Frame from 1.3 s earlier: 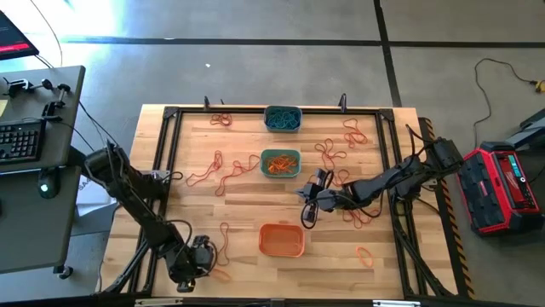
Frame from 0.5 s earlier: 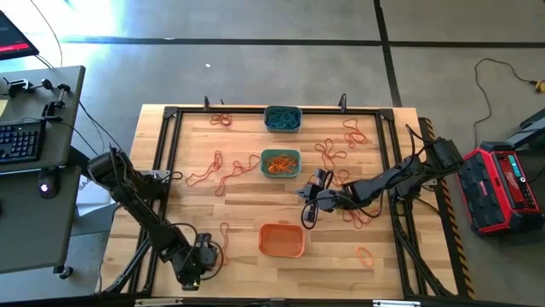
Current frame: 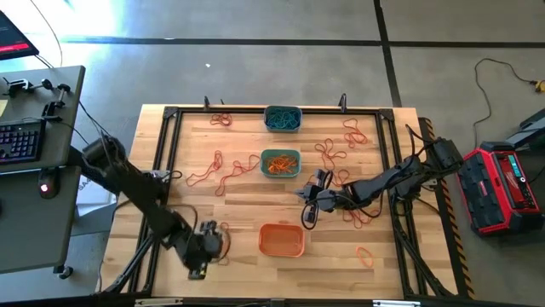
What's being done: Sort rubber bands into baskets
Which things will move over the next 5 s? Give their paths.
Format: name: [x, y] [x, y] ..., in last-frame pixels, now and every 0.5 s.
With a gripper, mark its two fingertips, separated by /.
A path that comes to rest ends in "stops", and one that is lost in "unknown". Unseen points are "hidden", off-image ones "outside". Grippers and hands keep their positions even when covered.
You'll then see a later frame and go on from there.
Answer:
small orange rubber band: [222, 260] [244, 227] [265, 195] [286, 162] [287, 163] [287, 164] hidden [286, 165] stops
robot's left gripper: [220, 257]/[220, 258] [255, 200]/[255, 200] [270, 162]/[270, 162] [278, 166]/[278, 166] [274, 163]/[274, 163] [276, 166]/[276, 166] [278, 165]/[278, 171] [277, 161]/[278, 168] [280, 160]/[280, 166] [278, 151]/[279, 157] [278, 153]/[279, 159]
robot's right gripper: [296, 193]/[296, 193] [296, 193]/[296, 193] [296, 193]/[296, 193] [295, 193]/[295, 193] [296, 193]/[296, 193] [295, 194]/[295, 194] [295, 194]/[295, 194] [297, 191]/[297, 191] [300, 191]/[300, 191] [302, 188]/[302, 187] [313, 202]/[316, 196]

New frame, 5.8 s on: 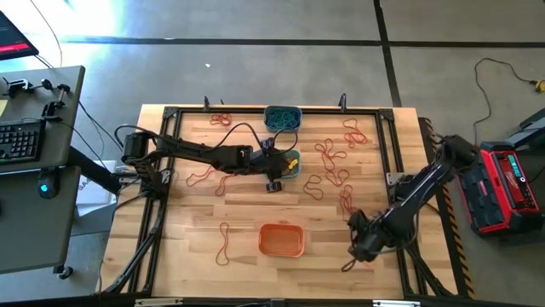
small orange rubber band: [364, 257] hidden [359, 252] [334, 224] [309, 196] [284, 168] [274, 165] stops
robot's left gripper: [285, 161]/[287, 167] [282, 169]/[283, 175] [288, 176]/[288, 176] [290, 185]/[290, 185] [269, 177]/[269, 177] [260, 182]/[260, 182] [260, 183]/[260, 183] [261, 181]/[261, 181] [260, 166]/[260, 167] [252, 152]/[252, 152] [251, 151]/[251, 151]
robot's right gripper: [358, 243]/[362, 238] [367, 251]/[371, 246] [365, 252]/[367, 248] [357, 242]/[357, 242] [321, 202]/[321, 202] [288, 166]/[288, 166] [286, 159]/[286, 159] [283, 161]/[286, 155] [275, 154]/[275, 153] [285, 151]/[285, 151] [329, 134]/[329, 134]

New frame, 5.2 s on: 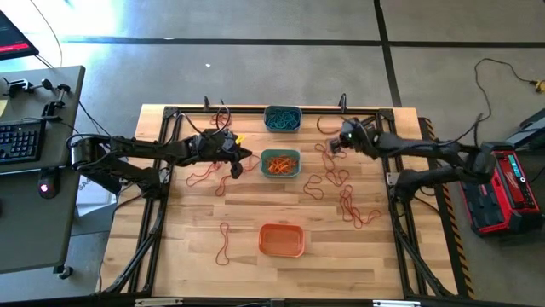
long red rubber band: hidden [353, 130] [353, 130] hidden hidden hidden hidden hidden hidden [345, 136] [326, 165]
robot's right gripper: [340, 134]/[342, 133] [353, 133]/[359, 131] [353, 131]/[359, 130] [359, 139]/[364, 139] [359, 140]/[364, 139] [356, 139]/[362, 137] [351, 136]/[357, 135] [354, 138]/[357, 137] [354, 138]/[355, 138] [346, 135]/[346, 135] [322, 162]/[322, 162]

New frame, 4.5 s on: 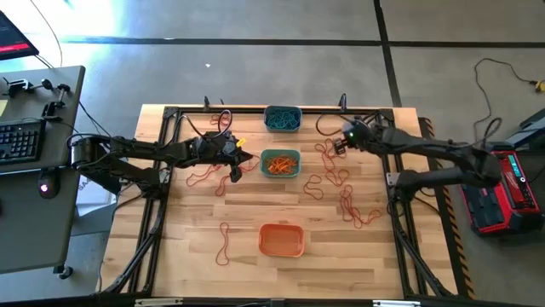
long red rubber band: [345, 136] [326, 165] [307, 194] [288, 223] [287, 232] [287, 238] stops
robot's right gripper: [346, 135]/[346, 135] [322, 162]/[322, 162] [307, 192]/[307, 192] [289, 219]/[289, 219] [290, 224]/[290, 224] [288, 230]/[289, 223] [290, 220]/[290, 214] [315, 182]/[315, 181] [329, 161]/[332, 158] [328, 159]/[331, 155] [327, 153]/[327, 153]

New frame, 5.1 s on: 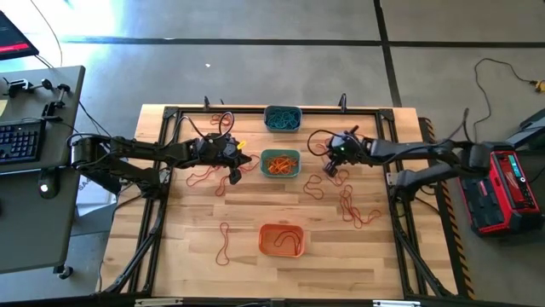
long red rubber band: [329, 153] [321, 169] [295, 215] [284, 232] [281, 237] stops
robot's left gripper: [251, 160]/[251, 160] [251, 160]/[251, 160] [251, 160]/[251, 160] [251, 160]/[251, 160] [250, 160]/[250, 160] [250, 159]/[250, 159] [249, 156]/[249, 156] [247, 152]/[247, 152] [233, 139]/[233, 139] [229, 129]/[231, 132] [229, 126]/[231, 129]
robot's right gripper: [326, 154]/[326, 154] [315, 172]/[315, 172] [296, 215]/[296, 215] [282, 240]/[282, 240] [283, 234]/[283, 234] [284, 235]/[284, 233] [282, 233]/[282, 228] [278, 219]/[278, 219] [288, 195]/[288, 195] [305, 191]/[305, 191] [305, 192]/[305, 192]

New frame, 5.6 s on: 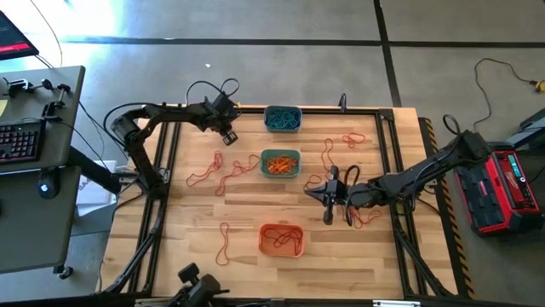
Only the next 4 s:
long red rubber band: hidden hidden hidden hidden [225, 122] [230, 129] [238, 163] [257, 195] [279, 227]
robot's left gripper: [226, 126]/[227, 127] [224, 122]/[224, 122] [225, 124]/[227, 127] [223, 124]/[225, 127] [222, 124]/[222, 124] [226, 128]/[226, 128] [239, 156]/[239, 156] [254, 186]/[254, 186] [276, 214]/[276, 214]

